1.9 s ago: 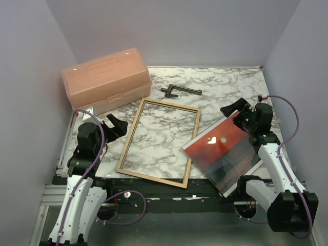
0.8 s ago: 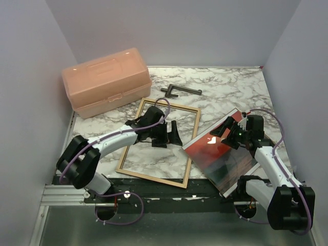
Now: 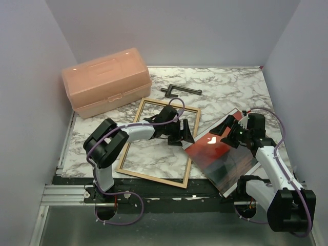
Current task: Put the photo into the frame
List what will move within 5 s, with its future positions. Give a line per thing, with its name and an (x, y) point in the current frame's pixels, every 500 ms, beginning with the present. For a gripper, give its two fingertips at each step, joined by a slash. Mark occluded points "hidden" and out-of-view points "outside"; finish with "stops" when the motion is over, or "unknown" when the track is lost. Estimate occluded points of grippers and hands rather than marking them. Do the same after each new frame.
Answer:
sunset photo: (230, 150) (230, 150) (230, 150) (233, 148) (233, 146) (231, 141) (229, 137) (235, 133) (243, 136) (243, 139) (241, 140)
clear glazing sheet: (230, 150) (230, 150) (230, 150) (233, 148) (233, 146) (231, 141) (229, 137) (235, 133) (243, 136) (243, 139) (241, 140)
robot's left gripper: (183, 144)/(194, 141) (188, 144)/(196, 141) (187, 149)/(192, 148) (194, 142)/(194, 142) (194, 139)/(195, 138) (188, 131)/(188, 131) (187, 125)/(187, 124) (193, 117)/(193, 117) (203, 126)/(204, 125) (194, 139)/(207, 136) (183, 134)/(198, 132)
robot's right gripper: (211, 131)/(221, 139) (211, 128)/(220, 137) (210, 128)/(220, 136) (211, 125)/(220, 134) (212, 121)/(221, 129) (213, 118)/(222, 126) (214, 115)/(223, 123) (214, 116)/(223, 124) (214, 117)/(224, 125) (213, 120)/(223, 128) (213, 121)/(223, 129)

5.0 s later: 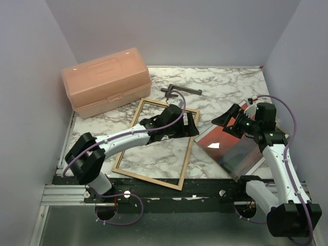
wooden picture frame: (159, 142) (159, 142) (159, 142) (159, 142) (159, 142) (158, 143) (157, 147) (153, 145) stops
robot's left gripper: (182, 134)/(198, 132) (159, 137)/(170, 132) (132, 128)/(148, 124) (118, 132)/(136, 128) (118, 136)/(136, 133) (118, 138)/(135, 134) (118, 139)/(136, 135) (120, 142)/(137, 138) (124, 144)/(140, 140) (128, 144)/(144, 140) (140, 146)/(155, 142)
robot's right gripper: (213, 121)/(223, 129) (212, 125)/(222, 134) (204, 133)/(215, 141) (189, 144)/(202, 148) (182, 155)/(194, 155) (185, 155)/(189, 155) (188, 153)/(191, 153) (183, 148)/(186, 148) (180, 148)/(188, 147) (177, 145)/(192, 144) (177, 147)/(192, 147)

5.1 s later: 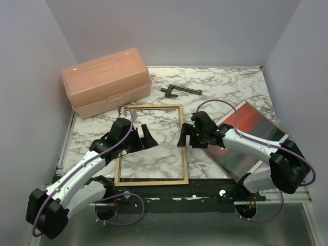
robot's left gripper: (142, 147)/(157, 143) (162, 144)/(178, 143) (183, 136)/(197, 136) (192, 136)/(201, 136) (190, 137)/(202, 137) (190, 139)/(202, 139) (193, 141)/(204, 141) (195, 136)/(206, 136) (193, 139)/(203, 138) (192, 138)/(203, 137) (194, 140)/(203, 139)
robot's right gripper: (179, 144)/(193, 146) (199, 134)/(209, 141) (205, 132)/(216, 140) (210, 132)/(222, 139) stops

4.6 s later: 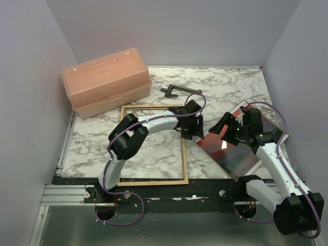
clear glazing sheet: (241, 140) (241, 140) (241, 140) (241, 140) (242, 139) (242, 139) (242, 139) (239, 138) (220, 136) (186, 136) (169, 144)
robot's left gripper: (192, 138)/(203, 138) (194, 141)/(203, 140) (196, 141)/(204, 140) (199, 140)/(205, 139) (206, 138)/(210, 136) (206, 140)/(211, 138) (210, 142)/(215, 140) (213, 142)/(213, 142) (192, 137)/(193, 137) (163, 147)/(163, 147) (143, 160)/(143, 160)
robot's right gripper: (210, 130)/(222, 138) (210, 129)/(222, 137) (210, 128)/(221, 136) (211, 126)/(222, 134) (211, 126)/(222, 133) (211, 126)/(222, 133) (211, 126)/(222, 133) (211, 123)/(222, 130) (210, 123)/(220, 130) (207, 126)/(217, 133) (206, 129)/(216, 135)

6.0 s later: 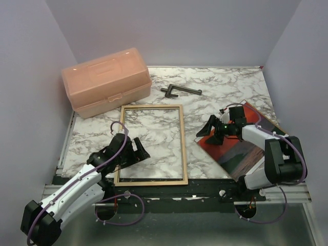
wooden picture frame: (152, 145) (152, 145) (152, 145) (152, 145) (152, 145) (152, 145) (152, 145) (153, 144) (158, 142) (162, 140) (169, 140)
clear glazing sheet: (155, 145) (155, 145) (155, 145) (155, 145) (169, 131) (192, 108) (222, 95) (239, 92) (242, 92) (241, 92) (239, 95)
robot's left gripper: (134, 161)/(149, 155) (137, 162)/(151, 156) (138, 162)/(152, 157) (139, 161)/(153, 157) (138, 159)/(152, 155) (142, 154)/(157, 151) (170, 149)/(185, 149) (182, 153)/(190, 153) (188, 153)/(189, 153) (193, 150)/(194, 150) (196, 150)/(208, 150)
robot's right gripper: (197, 135)/(205, 141) (194, 134)/(197, 137) (191, 133)/(192, 136) (188, 138)/(188, 139) (189, 133)/(189, 133) (199, 114)/(199, 114) (225, 97)/(225, 97) (240, 96)/(240, 97) (241, 97)/(241, 98) stops

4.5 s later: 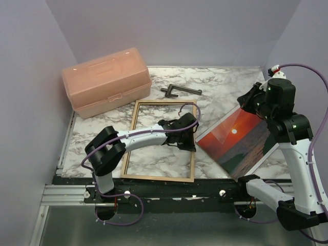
wooden picture frame: (162, 140) (169, 140) (169, 141) (169, 141) (169, 141) (170, 141) (171, 145) (173, 147) (175, 147) stops
clear glazing sheet: (241, 92) (239, 95) (236, 100) (231, 106) (225, 108) (215, 110) (209, 111) (207, 112) (199, 114) (190, 117) (186, 119)
robot's left gripper: (193, 150)/(194, 150) (196, 150)/(208, 150) (165, 150)/(177, 147) (131, 150)/(144, 147) (130, 155)/(137, 153) (137, 160)/(140, 159) (140, 166)/(143, 166) (139, 167)/(141, 167) (138, 167)/(146, 167) (141, 161)/(150, 160) (134, 156)/(142, 154)
robot's right gripper: (240, 98)/(241, 98) (240, 99)/(240, 99) (235, 103)/(236, 103) (230, 105)/(231, 105) (227, 105)/(228, 105) (216, 108)/(217, 108) (212, 109)/(213, 109) (211, 110)/(211, 110) (209, 111)/(209, 111) (206, 114)/(206, 114) (203, 114)/(203, 114)

